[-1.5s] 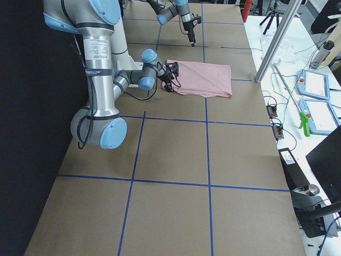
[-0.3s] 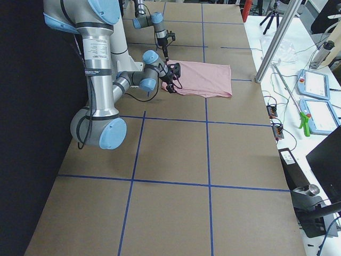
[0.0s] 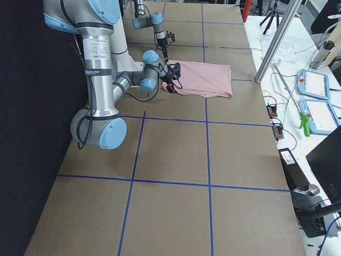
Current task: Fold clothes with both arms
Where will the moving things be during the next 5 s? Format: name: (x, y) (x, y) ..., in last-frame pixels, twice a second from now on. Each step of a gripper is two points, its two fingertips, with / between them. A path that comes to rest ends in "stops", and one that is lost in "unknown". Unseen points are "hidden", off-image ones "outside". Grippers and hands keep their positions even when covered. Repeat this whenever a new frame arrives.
robot's right gripper: (176, 80)/(176, 92) (176, 81)/(176, 92) (176, 81)/(176, 93) (176, 82)/(176, 93) (177, 80)/(177, 91) (178, 77)/(174, 86) (173, 79)/(168, 85) (171, 82)/(166, 87) stops

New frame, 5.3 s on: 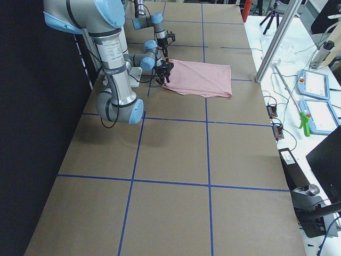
pink cloth: (198, 79) (198, 79) (197, 78) (196, 76) (191, 76) (186, 77) (186, 78) (190, 79) stops
robot's left gripper: (168, 62)/(168, 62) (168, 62)/(168, 62) (168, 62)/(168, 62) (166, 56)/(166, 56) (159, 41)/(159, 41) (162, 41)/(161, 41) (181, 49)/(181, 49) (210, 51)/(210, 53) (214, 46)/(213, 51) (208, 34)/(204, 39) (210, 9)/(204, 15)
robot's right gripper: (169, 83)/(165, 87) (167, 85)/(167, 86) (168, 85)/(167, 85) (168, 78)/(167, 79) (161, 65)/(161, 66) (161, 66)/(161, 67) (179, 71)/(179, 72) (208, 81)/(207, 84) (216, 80)/(216, 89) (211, 87)/(212, 97) (207, 121)/(213, 134)

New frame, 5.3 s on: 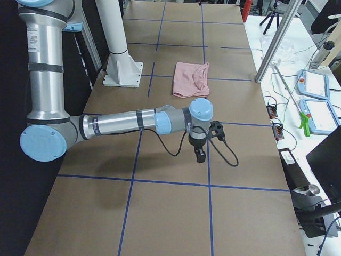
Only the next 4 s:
robot's left gripper: (205, 1)/(200, 7) outside outside stops
robot's right gripper: (193, 145)/(198, 161) (183, 166)/(185, 185) (182, 168)/(182, 187) (180, 168)/(181, 187) stops

